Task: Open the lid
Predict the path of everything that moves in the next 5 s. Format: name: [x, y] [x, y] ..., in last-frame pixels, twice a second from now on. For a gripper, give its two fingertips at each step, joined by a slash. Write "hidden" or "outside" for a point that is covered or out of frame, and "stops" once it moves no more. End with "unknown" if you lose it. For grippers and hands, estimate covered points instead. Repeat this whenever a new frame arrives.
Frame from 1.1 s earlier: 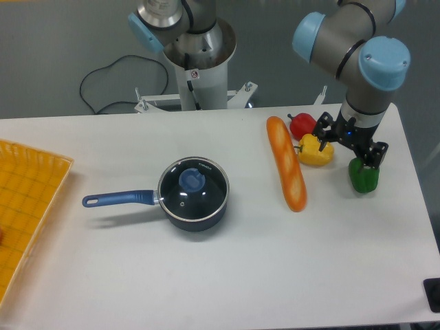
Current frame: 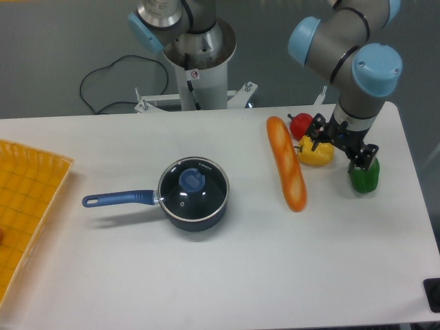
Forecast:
gripper: [351, 169]/[317, 149] [338, 163]/[304, 144] [325, 152]/[292, 133] [297, 152]/[263, 135] [254, 143]/[222, 125] [220, 153]/[193, 129] [218, 177]/[195, 150] [218, 183]/[196, 156] [215, 189]/[191, 163] [212, 189]/[188, 164] [209, 193]/[185, 167]

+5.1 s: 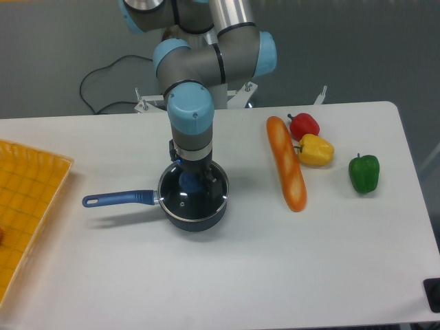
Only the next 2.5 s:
gripper: [208, 193]/[185, 167] [207, 193]/[184, 169] [203, 193]/[183, 171] [200, 191]/[185, 174] [201, 192]/[187, 177] [203, 191]/[190, 177]

